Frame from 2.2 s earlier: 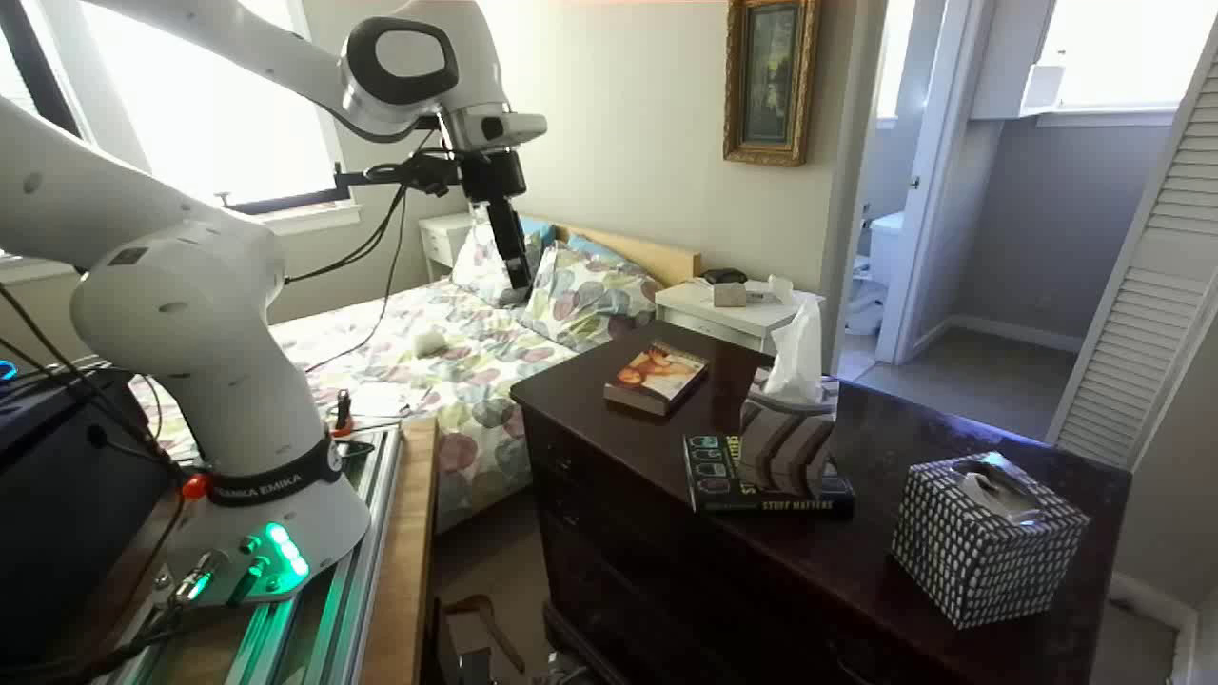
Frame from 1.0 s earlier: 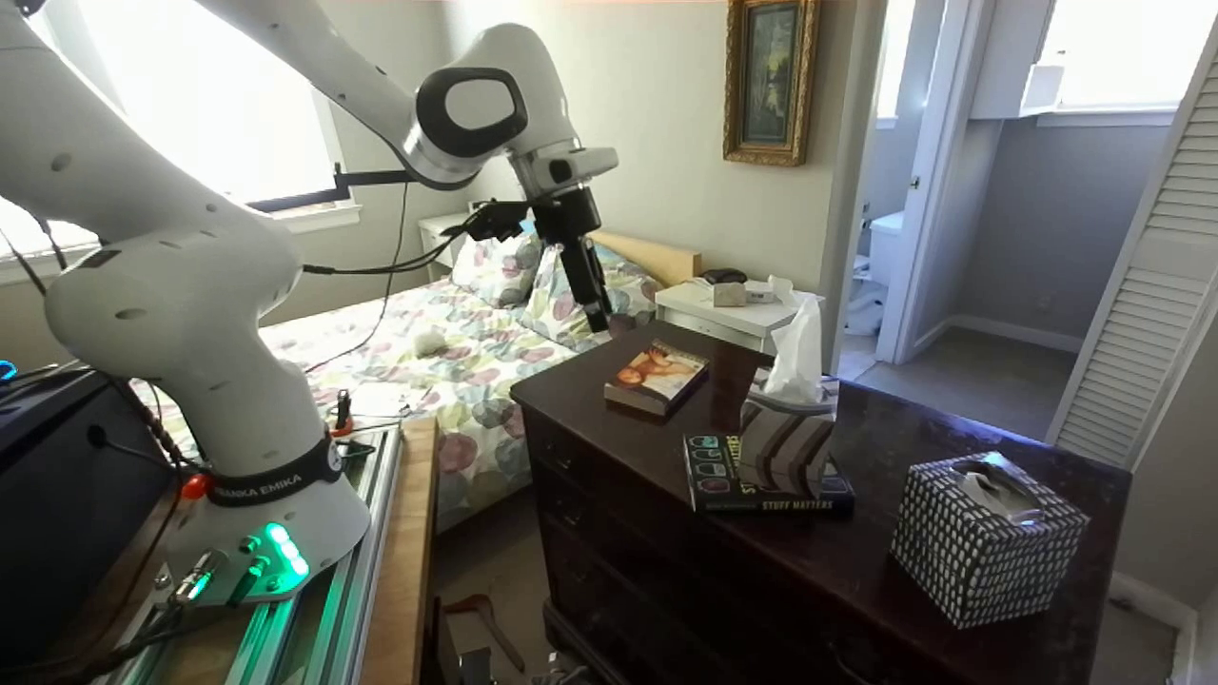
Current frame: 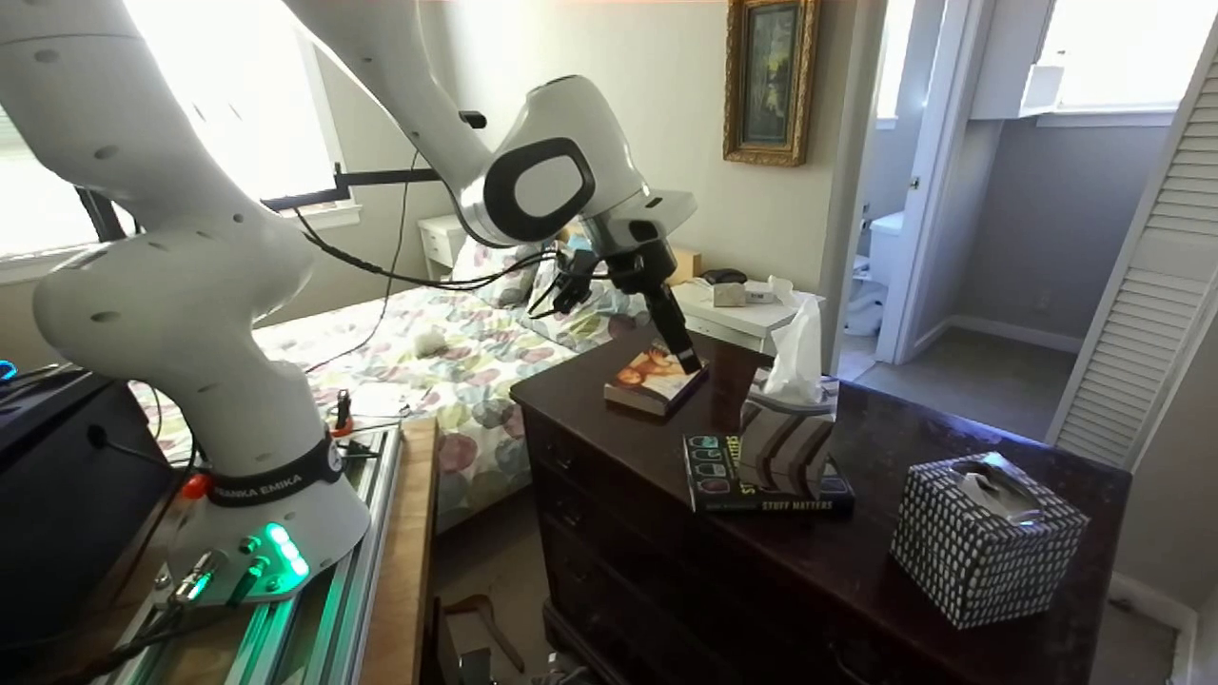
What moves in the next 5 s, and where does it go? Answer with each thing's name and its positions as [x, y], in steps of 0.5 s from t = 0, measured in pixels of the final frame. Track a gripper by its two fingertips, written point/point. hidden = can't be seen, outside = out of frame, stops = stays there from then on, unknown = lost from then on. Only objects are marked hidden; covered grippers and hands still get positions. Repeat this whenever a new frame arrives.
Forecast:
wavy-striped tissue box: [786, 436] [786, 436] [786, 436] [786, 436] [786, 436] [782, 434] [774, 411] [765, 386] [754, 367] [732, 377] [721, 384]
gripper: [694, 369]/[682, 341] [721, 355]/[695, 335] [750, 369]/[706, 357] [776, 375]/[724, 368] [778, 382]/[726, 375] [764, 390]/[720, 382] [744, 382]/[728, 379] [733, 352]/[727, 351] [732, 333]/[726, 332] [711, 341]/[706, 340] [720, 328]/[696, 324]

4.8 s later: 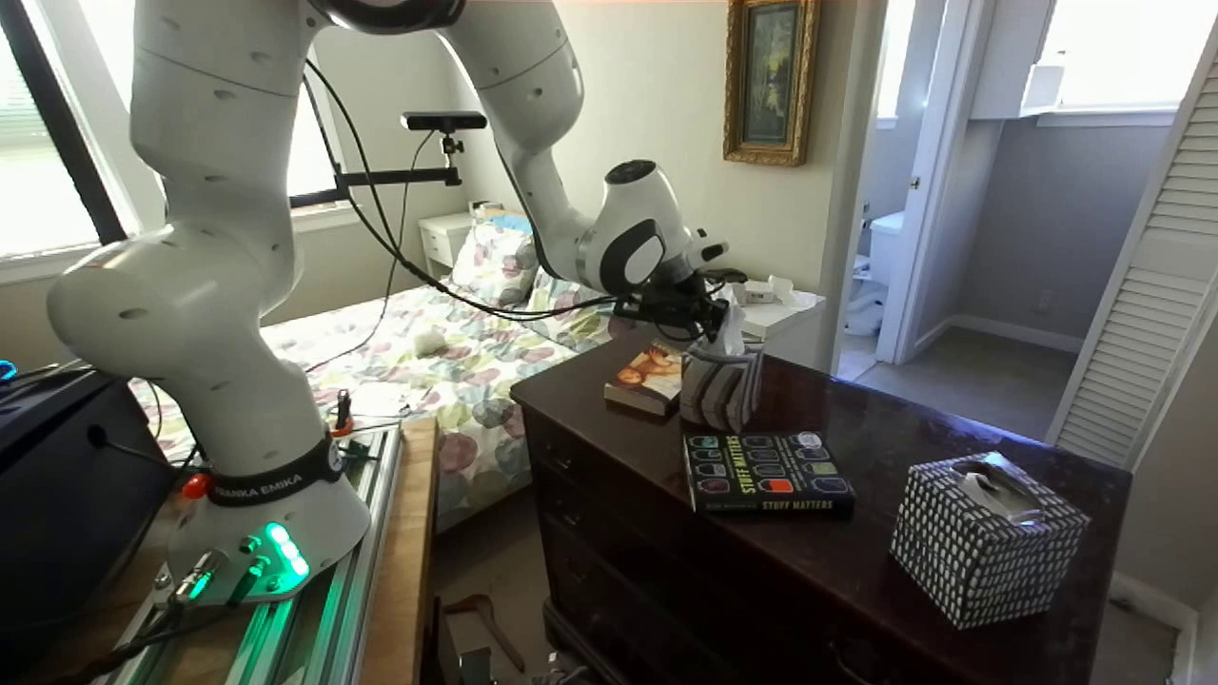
black Stuff Matters book: [767, 474] [767, 474] [767, 474] [767, 474] [767, 474] [767, 474] [767, 474] [769, 476] [782, 484] [789, 496] [794, 508]
gripper: [710, 340]/[695, 337] [743, 310]/[706, 304] [746, 354]/[708, 341] [700, 386]/[669, 370] [709, 416]/[676, 398] [703, 437]/[669, 420] [715, 440]/[681, 423] [719, 456]/[688, 438] [732, 465]/[697, 450] [732, 492]/[696, 476] [737, 513]/[701, 493]

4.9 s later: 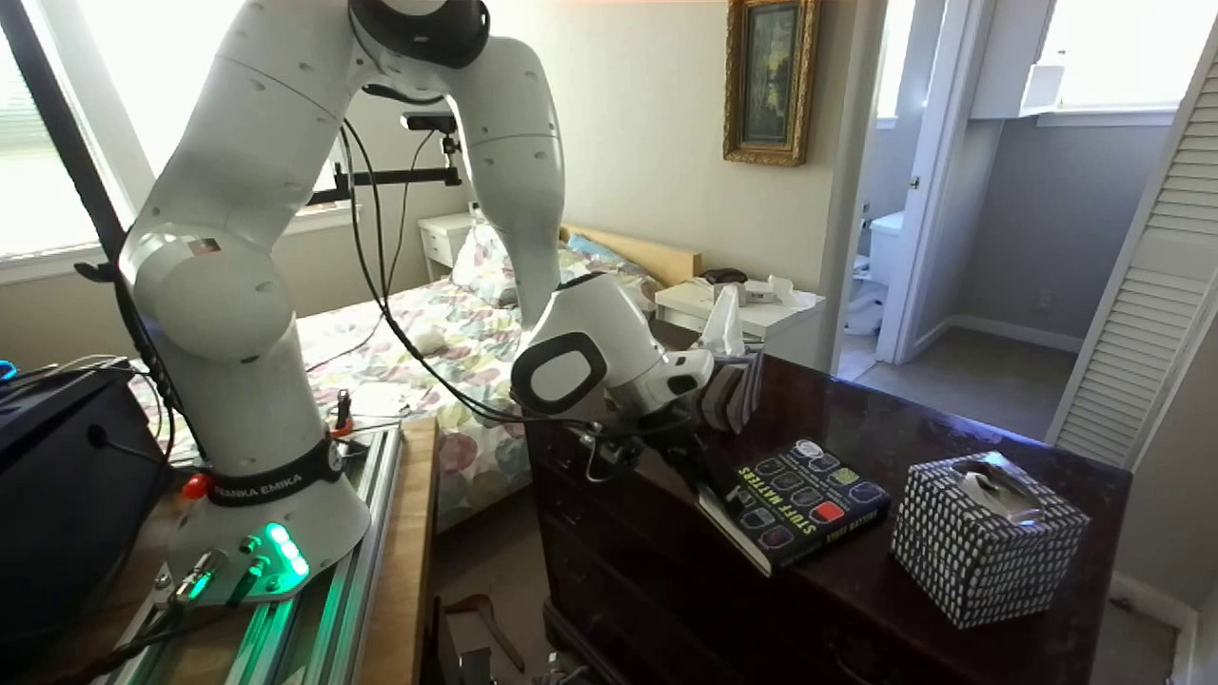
gripper: [735, 509]/[700, 490] [735, 524]/[700, 503] [727, 486]/[693, 463] [744, 524]/[728, 508] [736, 563]/[736, 562] [786, 585]/[786, 585] [809, 578]/[809, 577] [812, 565]/[812, 564] [808, 547]/[807, 547] [834, 530]/[834, 529] [842, 525]/[842, 525]

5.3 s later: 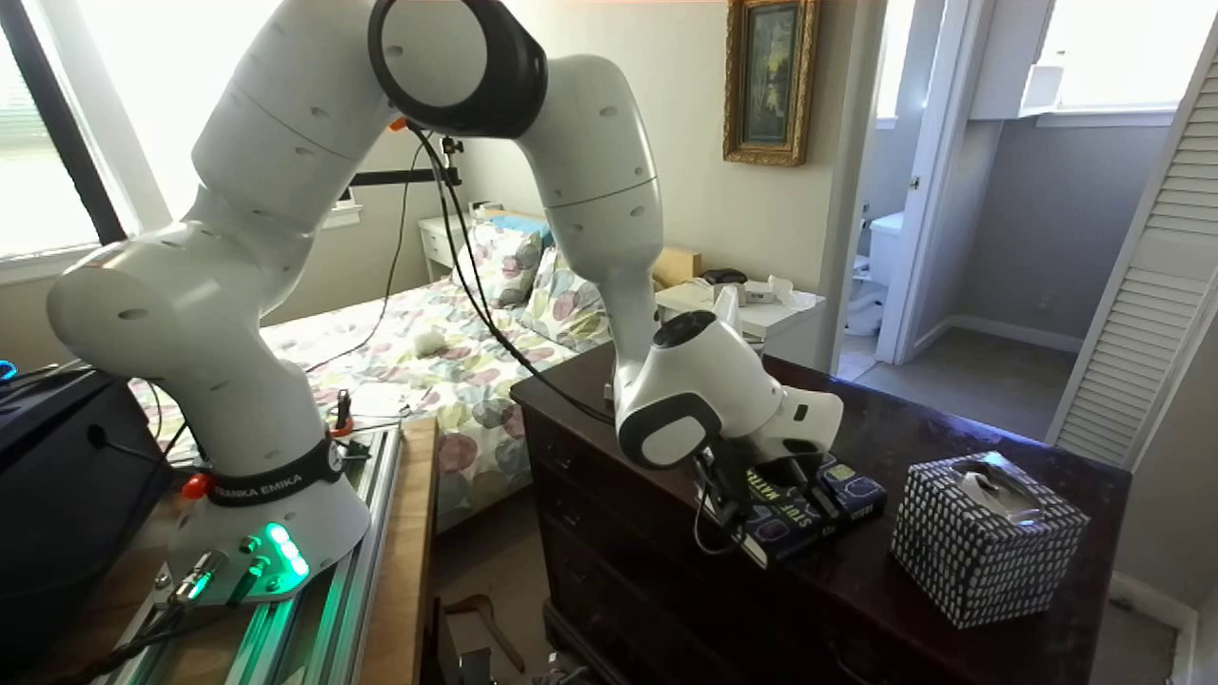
black Stuff Matters book: [790, 502] [781, 495] [774, 488] stops
gripper: [844, 523]/[844, 523] [841, 508]/[841, 507] [835, 490]/[835, 489] [863, 485]/[862, 484] [768, 449]/[765, 446] [695, 437]/[687, 430] [671, 405]/[644, 390] [651, 377]/[618, 361] [662, 373]/[639, 364] [649, 372]/[645, 370] [651, 384]/[651, 384]

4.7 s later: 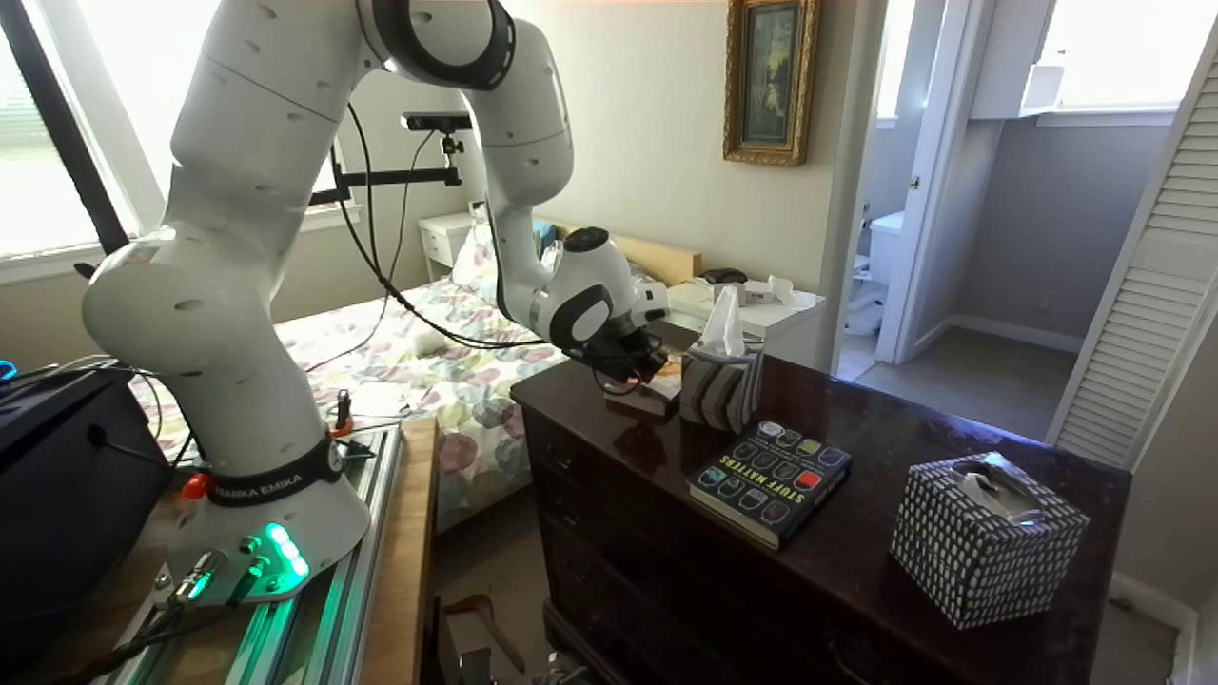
orange paperback book: [657, 377] [657, 380] [655, 392] [646, 410] [638, 424] stops
gripper: [647, 378]/[646, 378] [653, 385]/[652, 385] [657, 396]/[656, 396] [648, 414]/[647, 414] [637, 430]/[637, 430] [648, 449]/[646, 448] [658, 450]/[635, 438] [643, 440]/[601, 423] [631, 423]/[584, 420] [630, 420]/[583, 418] [618, 419]/[573, 417]

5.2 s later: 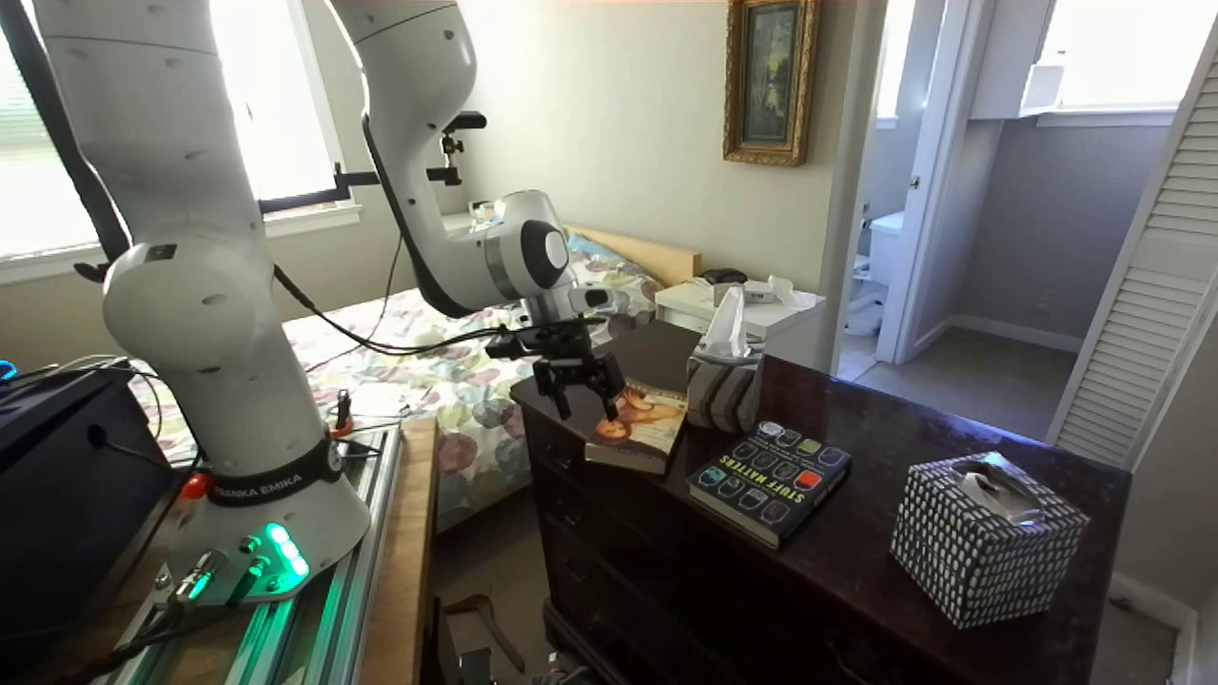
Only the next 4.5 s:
gripper: [612, 418]/[569, 417] [600, 426]/[560, 428] [605, 438]/[566, 446] [615, 447]/[576, 458] [624, 441]/[588, 455] [626, 444]/[590, 459] [628, 448]/[600, 461] [626, 449]/[611, 458] [626, 449]/[613, 456] [618, 443]/[603, 448]

